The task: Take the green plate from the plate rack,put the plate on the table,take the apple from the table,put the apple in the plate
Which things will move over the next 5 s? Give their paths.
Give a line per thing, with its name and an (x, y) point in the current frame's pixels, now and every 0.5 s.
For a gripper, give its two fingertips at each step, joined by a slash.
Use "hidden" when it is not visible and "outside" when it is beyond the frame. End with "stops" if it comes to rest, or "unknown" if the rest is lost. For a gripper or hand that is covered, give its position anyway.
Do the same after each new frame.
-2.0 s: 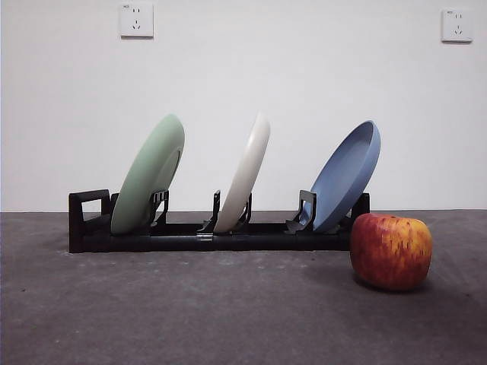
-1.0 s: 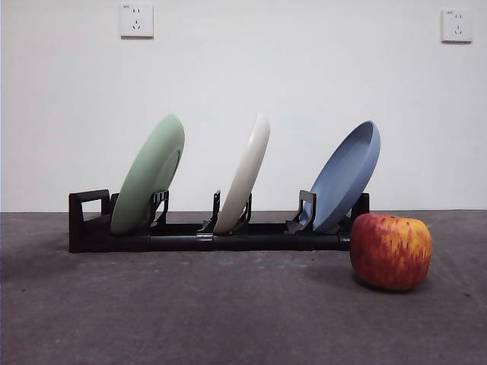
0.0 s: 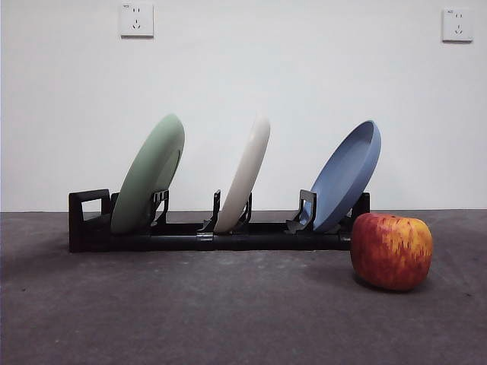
green plate: (149, 174) (149, 174) (149, 174) (150, 173) (151, 170) (154, 87) hidden hidden (47, 137) (130, 268) (141, 264)
left gripper: outside (125, 52)/(174, 15) (139, 87)/(186, 68) (147, 125)/(184, 116) (168, 123)/(178, 120) (184, 47)/(188, 46) outside outside (79, 100)/(88, 98) (200, 261)/(207, 268) (214, 251)/(222, 258)

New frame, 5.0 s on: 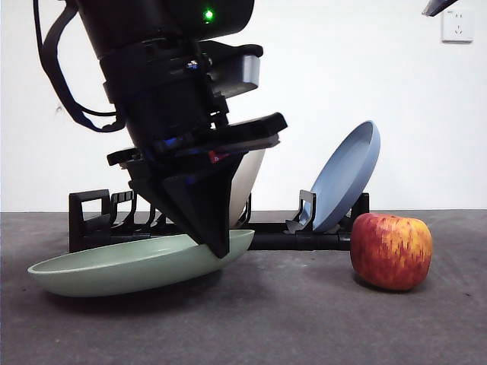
green plate: (142, 264) (141, 267) (143, 275) stops
red-yellow apple: (391, 252) (391, 252) (391, 252) (391, 252) (391, 252) (391, 252) (390, 245) (354, 199) (230, 115) (175, 215) (162, 244)
left gripper: (215, 251)/(222, 258) (206, 248)/(223, 253) (194, 242)/(227, 245) outside outside outside outside outside outside outside outside
right gripper: outside outside outside outside (434, 90)/(485, 113) (383, 176)/(465, 195) (359, 221)/(437, 230) (324, 179)/(393, 187) (203, 90)/(269, 112) (145, 198)/(213, 204) (131, 228)/(200, 229)

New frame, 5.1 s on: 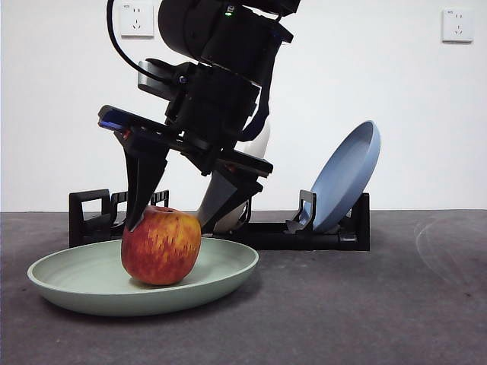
right gripper: (130, 230)/(199, 230) (118, 223)/(200, 233) (110, 175)/(203, 196) (144, 72)/(233, 114) outside outside outside outside outside outside outside

